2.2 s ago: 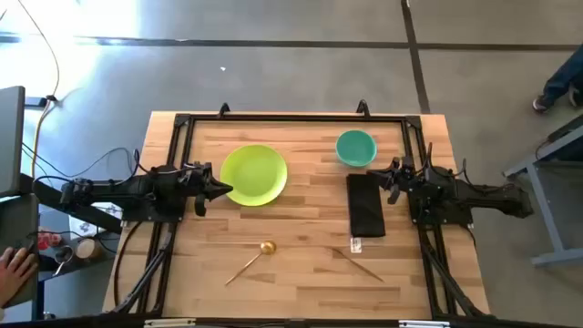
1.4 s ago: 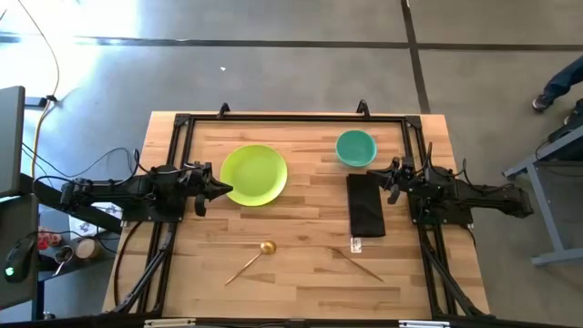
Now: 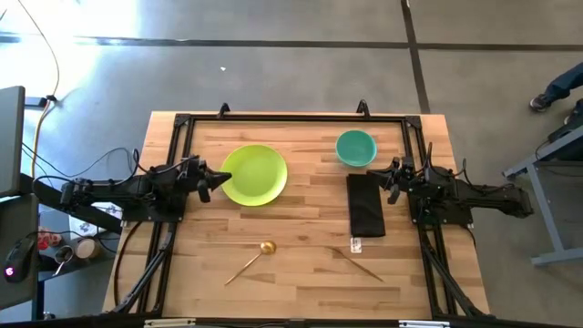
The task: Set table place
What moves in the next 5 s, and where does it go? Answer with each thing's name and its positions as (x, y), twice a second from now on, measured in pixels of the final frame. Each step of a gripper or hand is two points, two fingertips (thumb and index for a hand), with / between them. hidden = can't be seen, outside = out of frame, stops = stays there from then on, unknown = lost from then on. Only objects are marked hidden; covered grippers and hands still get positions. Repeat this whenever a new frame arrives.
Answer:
lime green plate: (253, 175) (253, 175) (253, 175) (253, 175) (253, 175) (259, 179) (278, 191) (296, 202) stops
teal bowl: (356, 149) (356, 149) (356, 149) (356, 149) (356, 149) (356, 149) (356, 149) (356, 149) (356, 149) (356, 149) (342, 148)
passerby's hand: outside outside outside (531, 22)/(516, 25) (533, 108)/(521, 108) (534, 169)/(524, 168) outside outside outside outside outside
robot's left gripper: (232, 175)/(232, 175) (235, 170)/(235, 170) (240, 169)/(240, 169) (234, 150)/(234, 150) (228, 152)/(228, 152) (231, 165)/(231, 165) (259, 184)/(259, 184) (260, 179)/(260, 179) (257, 159)/(260, 161) (244, 154)/(251, 160) (243, 153)/(251, 159)
robot's right gripper: (366, 171)/(366, 171) (372, 161)/(372, 161) (384, 132)/(384, 132) (364, 117)/(364, 117) (348, 124)/(348, 124) (353, 121)/(353, 121) (355, 120)/(355, 120) (367, 127)/(367, 127) (377, 129)/(384, 124) (367, 147)/(375, 142) (367, 145)/(367, 145)

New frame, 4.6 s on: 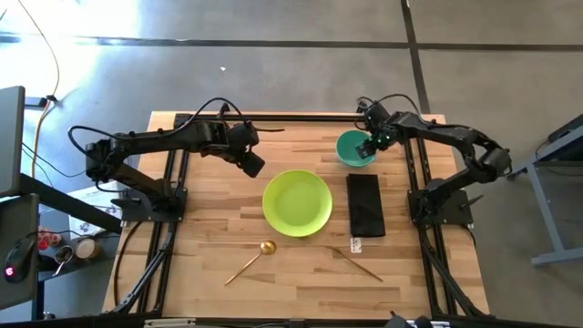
teal bowl: (356, 149) (337, 147) (317, 171) (300, 200) (296, 202) (299, 198) (301, 197) (301, 200) stops
robot's left gripper: (244, 154)/(252, 160) (241, 151)/(249, 158) (227, 142)/(235, 149) (221, 144)/(230, 151) stops
robot's right gripper: (366, 151)/(374, 147) (361, 138)/(361, 138) (328, 158)/(328, 158) (304, 190)/(304, 190) (309, 188)/(309, 188) (313, 180)/(313, 180) (313, 182)/(313, 182) (314, 185)/(314, 185) (314, 186)/(314, 186) (313, 189)/(315, 187) (323, 176)/(328, 170)

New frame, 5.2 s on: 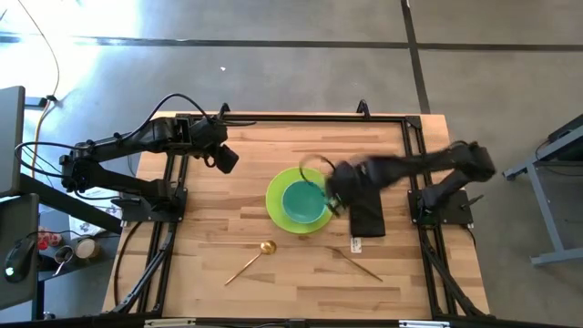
gold fork: (355, 263) (355, 263) (355, 263) (351, 245) (346, 221) (342, 198) (321, 167) (299, 169) (289, 168) (280, 170) (266, 179)
robot's left gripper: (221, 145)/(229, 152) (223, 144)/(232, 150) (224, 145)/(233, 151) (224, 145)/(233, 151) (224, 145)/(233, 152) (261, 154)/(266, 161) (305, 169)/(306, 174) (307, 167)/(309, 173) (305, 173)/(305, 174) (292, 161)/(292, 161) (281, 172)/(281, 172)
robot's right gripper: (342, 197)/(348, 191) (352, 246)/(356, 240) (336, 252)/(337, 244) (334, 252)/(335, 244) (333, 242)/(333, 242) (342, 171)/(342, 171) (329, 134)/(329, 134) (298, 144)/(298, 144) (301, 150)/(301, 150) (311, 133)/(315, 128) (315, 146)/(319, 140)

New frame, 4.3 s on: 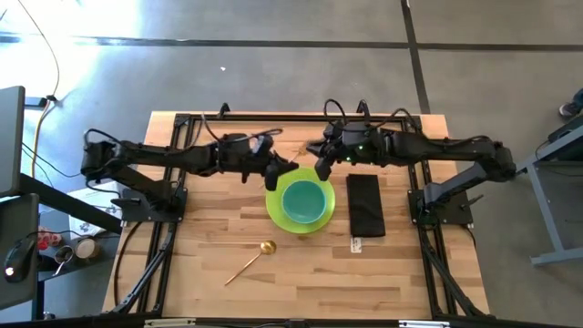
gold fork: (285, 167) (272, 175) (258, 184) (245, 192) (245, 196) (246, 199) (250, 201) (250, 202) (250, 202) (253, 204) (256, 206)
passerby's hand: outside outside outside outside outside outside outside outside outside (534, 80)/(523, 77) (522, 151)/(512, 146)
robot's left gripper: (298, 165)/(298, 165) (290, 167)/(290, 167) (256, 178)/(256, 178) (255, 189)/(255, 189) (254, 195)/(254, 195) (254, 197)/(254, 197) (259, 200)/(259, 200) (257, 200)/(257, 200) (256, 200)/(257, 200) (255, 200)/(259, 201) (246, 199)/(252, 200)
robot's right gripper: (307, 148)/(309, 145) (313, 140)/(317, 134) (316, 147)/(319, 142) (316, 148)/(319, 142) (316, 150)/(319, 145) (316, 154)/(319, 148) (316, 156)/(318, 150) (316, 156)/(318, 150) (316, 157)/(318, 151) (315, 159)/(318, 153) (315, 162)/(317, 156)

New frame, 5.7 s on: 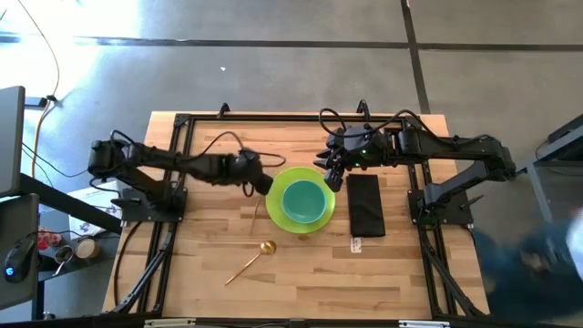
robot's left gripper: (258, 171)/(262, 173) (263, 182)/(263, 183) (262, 187)/(262, 187) (254, 187)/(254, 187) (250, 180)/(252, 182) (246, 177)/(254, 184) (246, 180)/(253, 187) (254, 183)/(255, 183) (259, 182)/(259, 182) (252, 184)/(252, 184) (251, 180)/(251, 180)

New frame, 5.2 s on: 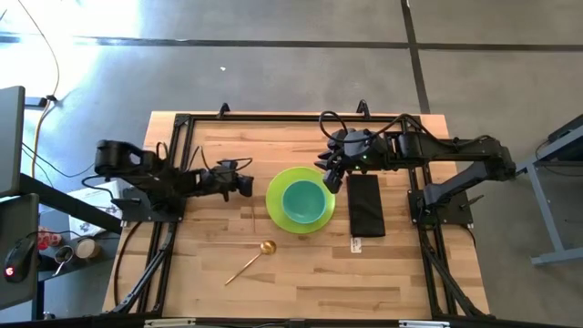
robot's left gripper: (253, 179)/(253, 179) (252, 181)/(257, 183) (250, 187)/(254, 190) (233, 204)/(233, 204) (243, 211)/(243, 211) (246, 211)/(246, 211) (247, 210)/(247, 210) (235, 211)/(235, 211) (227, 236)/(227, 236) (231, 265)/(232, 266) (232, 259)/(237, 265)
robot's right gripper: (316, 163)/(319, 157) (316, 163)/(319, 157) (316, 165)/(318, 159) (316, 163)/(318, 157) (316, 163)/(318, 157) (316, 163)/(318, 157) (316, 163)/(318, 157) (316, 163)/(319, 157) (318, 167)/(321, 161) (325, 177)/(327, 170) (345, 186)/(347, 184)

